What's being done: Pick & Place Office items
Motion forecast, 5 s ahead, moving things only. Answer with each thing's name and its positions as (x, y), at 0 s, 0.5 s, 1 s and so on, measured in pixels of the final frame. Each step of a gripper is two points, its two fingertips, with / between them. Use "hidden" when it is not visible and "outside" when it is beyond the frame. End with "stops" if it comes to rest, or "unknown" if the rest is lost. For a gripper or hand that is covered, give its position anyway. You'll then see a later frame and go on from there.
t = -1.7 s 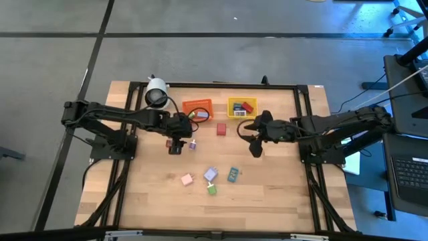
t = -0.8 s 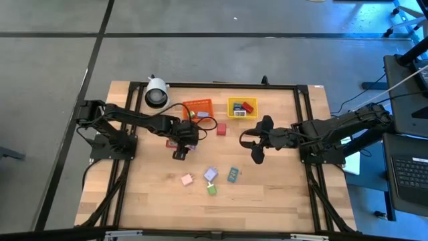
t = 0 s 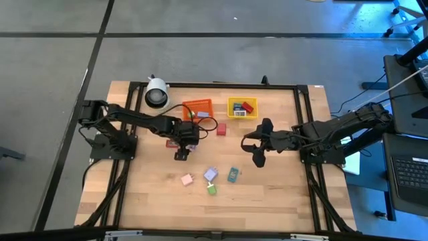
small purple charger: (193, 145) hidden hidden hidden hidden hidden hidden hidden hidden (200, 102) (194, 105)
robot's left gripper: (192, 140)/(190, 151) (195, 140)/(193, 151) (194, 142)/(192, 153) (194, 142)/(192, 153) (193, 144)/(192, 152) (193, 145)/(192, 150) (198, 138)/(197, 144) (202, 112)/(202, 118) (205, 101)/(206, 107) (200, 99)/(202, 105) (194, 102)/(195, 108)

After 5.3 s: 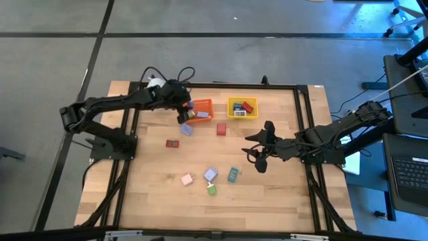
small purple charger: (190, 104) (189, 108) (188, 112) hidden hidden (188, 114) stops
robot's left gripper: (190, 102)/(192, 108) (188, 106)/(190, 111) (188, 110)/(189, 115) (187, 110)/(189, 116) (184, 107)/(186, 115) (174, 115)/(175, 124) (168, 124)/(168, 133) (169, 128)/(170, 137) (171, 132)/(171, 141) (172, 135)/(172, 144) (172, 140)/(172, 148)

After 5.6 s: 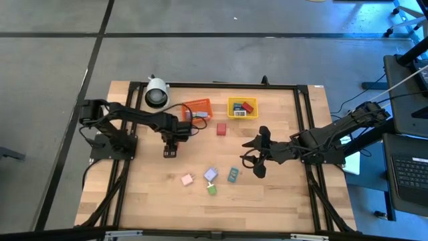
flat red labelled box: (173, 143) (173, 143) (173, 143) (173, 143) (183, 139) (196, 144) (198, 145) stops
robot's left gripper: (173, 140)/(173, 149) (172, 140)/(172, 148) (173, 141)/(173, 146) (173, 141)/(173, 145) (183, 138)/(183, 143) (197, 142)/(195, 147) (197, 144)/(195, 149) (197, 146)/(194, 151) stops
robot's right gripper: (240, 157)/(243, 146) (240, 158)/(242, 147) (240, 158)/(242, 147) (240, 155)/(242, 145) (240, 139)/(244, 129) (230, 135)/(233, 125) (220, 151)/(219, 139) (210, 146)/(209, 132) (207, 151)/(205, 137) (204, 154)/(202, 140) (203, 153)/(200, 140)

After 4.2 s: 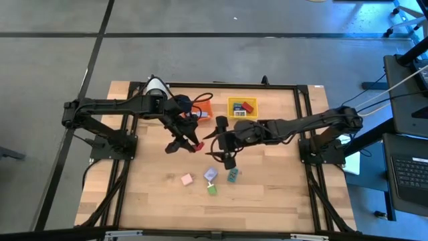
flat red labelled box: (198, 147) (199, 147) (198, 148) (198, 150) (198, 147) (198, 135) (202, 123) (215, 110) (227, 101) (238, 97) (241, 100)
robot's left gripper: (198, 146)/(195, 151) (198, 147)/(195, 152) (199, 147)/(196, 152) (198, 148)/(195, 153) (197, 149)/(194, 154) (201, 136)/(199, 144) (200, 118)/(200, 127) (189, 110)/(190, 118) (184, 116)/(185, 124) stops
robot's right gripper: (206, 153)/(203, 139) (203, 154)/(201, 140) (201, 154)/(199, 141) (199, 152)/(198, 144) (198, 148)/(198, 145) (199, 136)/(199, 133) (205, 124)/(205, 121) (217, 113)/(218, 111) (228, 103)/(229, 101) (241, 99)/(242, 97) (243, 103)/(245, 102)

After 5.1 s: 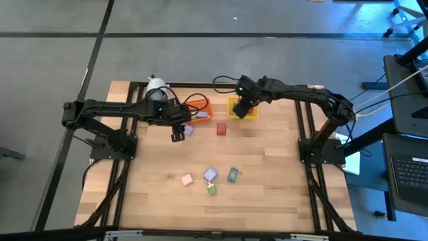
robot's left gripper: (183, 117)/(185, 125) (184, 119)/(185, 127) (184, 119)/(185, 127) (184, 120)/(185, 128) (184, 120)/(185, 128) (206, 122)/(206, 131) (180, 118)/(181, 128) (177, 124)/(178, 133) (171, 121)/(172, 130) (171, 123)/(172, 132) (171, 125)/(171, 134)
robot's right gripper: (243, 104)/(244, 103) (239, 109)/(242, 107) (238, 111)/(242, 107) (236, 108)/(243, 102) (227, 119)/(234, 113) (222, 115)/(229, 105) (222, 118)/(230, 110) (215, 122)/(223, 116) (214, 126)/(222, 121) (219, 128)/(228, 125) (219, 127)/(229, 126)

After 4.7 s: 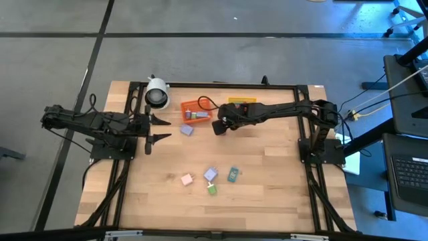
robot's right gripper: (219, 127)/(229, 124) (219, 129)/(229, 127) (218, 128)/(228, 128) (216, 129)/(226, 128) (215, 128)/(225, 128) (214, 132)/(224, 132) (214, 133)/(221, 133) (212, 133)/(220, 132) (212, 129)/(219, 128) (211, 121)/(217, 119) (206, 104)/(212, 101)

